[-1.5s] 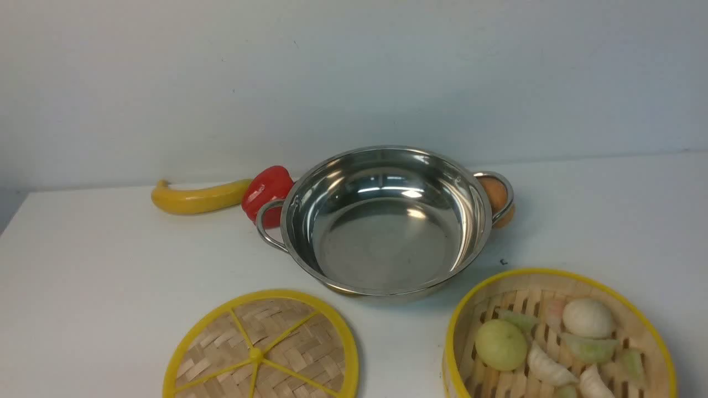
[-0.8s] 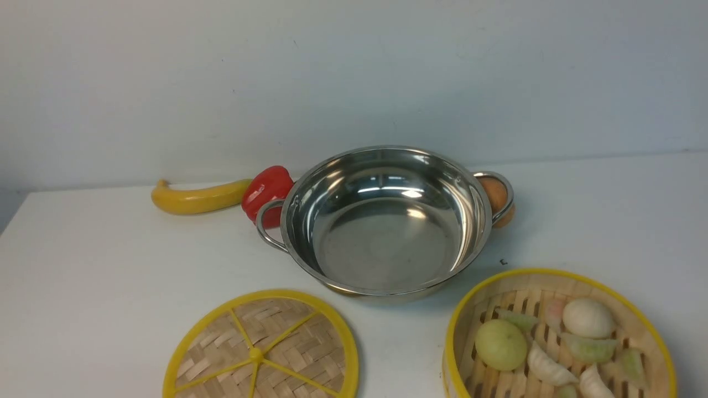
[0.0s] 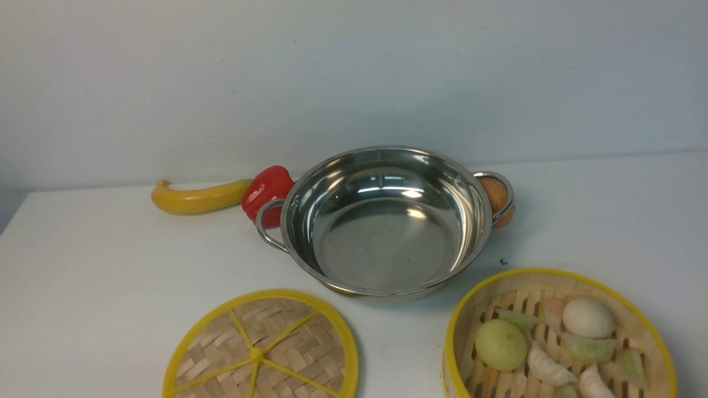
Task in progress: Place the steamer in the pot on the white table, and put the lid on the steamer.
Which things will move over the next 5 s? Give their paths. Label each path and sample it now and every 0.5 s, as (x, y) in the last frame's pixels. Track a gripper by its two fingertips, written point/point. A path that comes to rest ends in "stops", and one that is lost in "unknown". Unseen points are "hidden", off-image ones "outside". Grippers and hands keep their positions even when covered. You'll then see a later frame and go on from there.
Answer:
robot's right gripper: outside outside outside outside outside (680, 293)/outside (646, 305)/(671, 291) (632, 323)/(656, 311) (625, 334)/(649, 323) (621, 327)/(645, 315) (622, 330)/(643, 320)

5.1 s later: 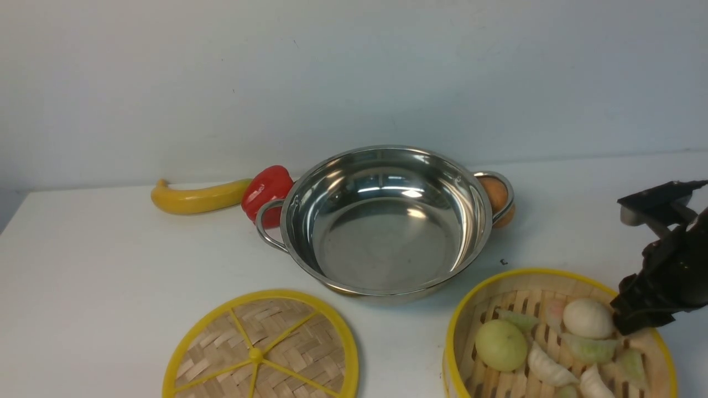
bamboo steamer with dumplings: (560, 360) (560, 360) (560, 360) (560, 360) (563, 354) (572, 325) (560, 286) (496, 224) (424, 159) (396, 182) (389, 193)
robot's right gripper: (621, 331)/(642, 322) (620, 333)/(641, 323) (620, 331)/(641, 321) (626, 331)/(636, 327) (628, 331)/(633, 328) (634, 281)/(639, 279) (633, 237)/(639, 234) (560, 162)/(566, 159) (487, 107)/(492, 105) (451, 140)/(456, 138) (446, 150)/(450, 148)

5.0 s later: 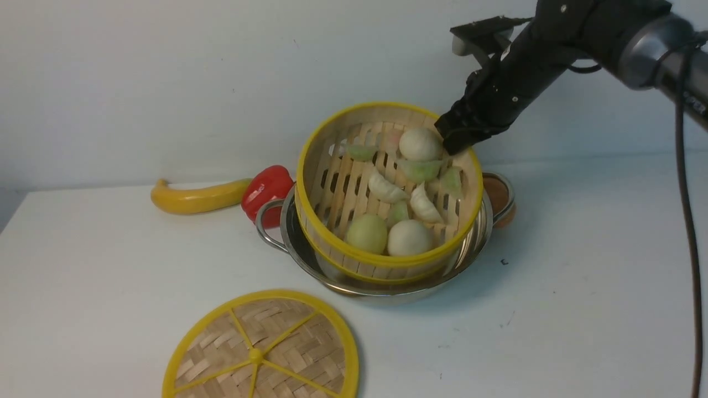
bamboo steamer with dumplings: (389, 193) (389, 199) (389, 204) (389, 209) (388, 216) stops
robot's right gripper: (446, 150)/(450, 148) (442, 166)/(447, 164) (442, 164)/(446, 162) (442, 174)/(446, 172) (428, 168)/(445, 162) (424, 109)/(449, 100) outside outside outside outside outside

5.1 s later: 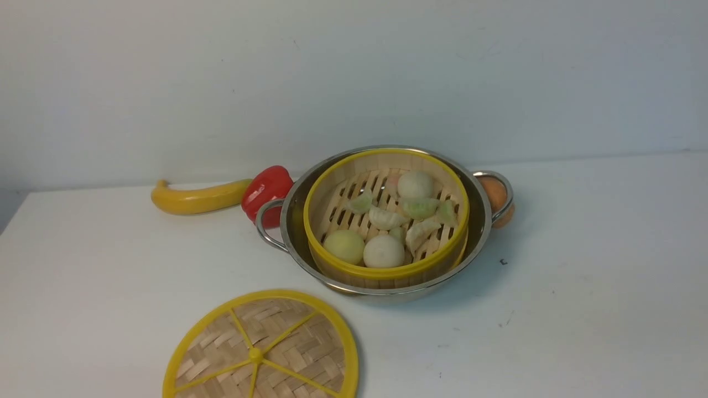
robot's left gripper: outside outside outside outside outside outside outside/(33, 366) (73, 304)/(121, 309) (182, 314)/(209, 333) (222, 330)/(248, 345) (248, 350)/(276, 364)

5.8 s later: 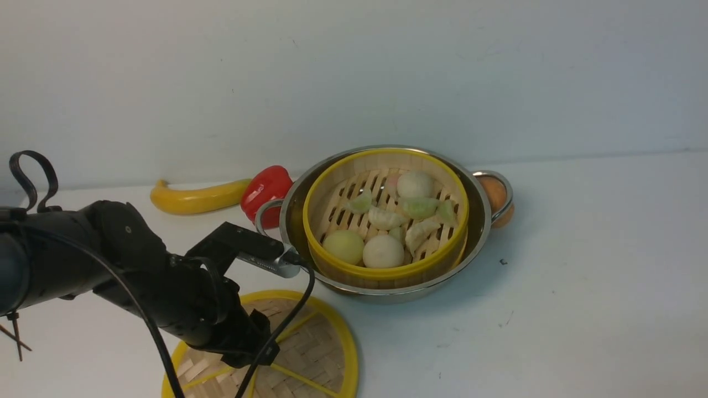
yellow-rimmed woven lid: (260, 370) (265, 370) (252, 385) (219, 331) (274, 215) (347, 176) (369, 190) (381, 200) (388, 206) stops
robot's left gripper: (250, 341)/(279, 352) (260, 349)/(281, 356) (257, 373)/(264, 377) (204, 307)/(212, 312) (244, 169)/(253, 173) (353, 137)/(360, 141) (372, 174)/(379, 178) (389, 187)/(395, 191) (393, 180)/(399, 186) (388, 180)/(395, 185) (386, 180)/(393, 184)

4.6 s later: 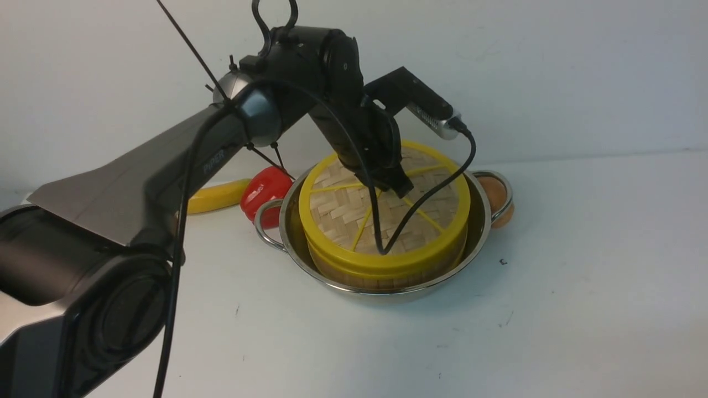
robot's left gripper: (388, 179)/(394, 184) (386, 182)/(393, 187) (387, 184)/(393, 189) (367, 167)/(401, 193) (363, 53)/(397, 68) (354, 56)/(364, 60) (135, 37)/(148, 37) (16, 316)/(31, 313) (1, 389)/(22, 389) outside outside

